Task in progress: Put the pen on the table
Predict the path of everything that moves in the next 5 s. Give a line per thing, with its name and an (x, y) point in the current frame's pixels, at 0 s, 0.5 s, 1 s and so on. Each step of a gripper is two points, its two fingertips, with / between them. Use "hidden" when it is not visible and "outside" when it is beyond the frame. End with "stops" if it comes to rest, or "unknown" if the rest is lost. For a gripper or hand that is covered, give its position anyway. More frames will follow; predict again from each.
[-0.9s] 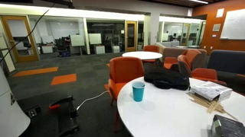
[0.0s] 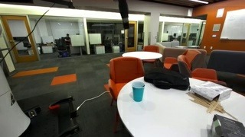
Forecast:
blue and black pen: hidden hidden hidden hidden hidden hidden hidden hidden hidden (139, 80) (144, 87)
gripper: (128, 29)/(127, 29) (125, 62)/(131, 57) (131, 74)/(136, 70) (136, 81)/(140, 77) (138, 83)/(141, 80) (140, 85)/(142, 83) (140, 88)/(143, 86) (142, 89)/(143, 88) (142, 87)/(142, 86) (143, 76)/(143, 76) (149, 83)/(149, 82)

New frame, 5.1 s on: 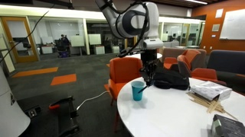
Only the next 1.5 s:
blue and black pen: (145, 88) (144, 103) (154, 112) (164, 119)
gripper: (150, 85)/(150, 85) (145, 102)/(145, 102) (154, 113)/(156, 112) (159, 106)/(164, 99)

